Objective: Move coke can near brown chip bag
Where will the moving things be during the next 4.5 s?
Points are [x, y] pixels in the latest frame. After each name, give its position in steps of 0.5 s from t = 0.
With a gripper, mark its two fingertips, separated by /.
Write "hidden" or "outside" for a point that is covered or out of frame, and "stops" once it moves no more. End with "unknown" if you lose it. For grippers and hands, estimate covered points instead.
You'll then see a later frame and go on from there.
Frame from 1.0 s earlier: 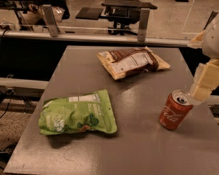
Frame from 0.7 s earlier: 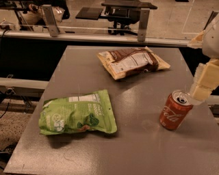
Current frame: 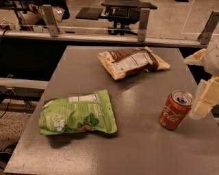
red coke can: [176, 110] [176, 110] [176, 110] [174, 107] [171, 96] [166, 81] [159, 70] [157, 70] [156, 69] [155, 69]
robot gripper: [184, 61]/[192, 117] [177, 72]/[187, 123] [170, 83]/[183, 130] [167, 89]/[175, 119] [165, 81]/[170, 104] [161, 67]/[163, 87] [156, 58]/[156, 76] [154, 58]/[153, 74] [153, 58]/[151, 73] [152, 58]/[151, 74]

